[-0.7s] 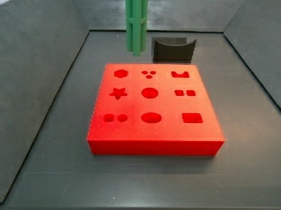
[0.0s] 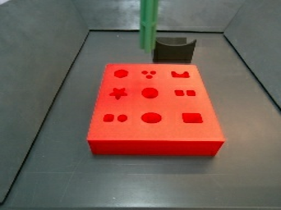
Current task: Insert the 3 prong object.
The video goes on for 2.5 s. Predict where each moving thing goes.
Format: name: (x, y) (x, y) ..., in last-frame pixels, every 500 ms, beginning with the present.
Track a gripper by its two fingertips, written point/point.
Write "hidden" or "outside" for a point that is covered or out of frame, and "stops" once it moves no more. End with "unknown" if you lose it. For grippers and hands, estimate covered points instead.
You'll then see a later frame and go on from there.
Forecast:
green three-prong peg: (149, 13) (159, 24) (155, 32) (155, 36) (152, 39) (150, 40)
robot gripper: outside outside (144, 18)/(170, 18) (143, 22)/(169, 23) (140, 26)/(165, 26) (138, 28)/(163, 28)

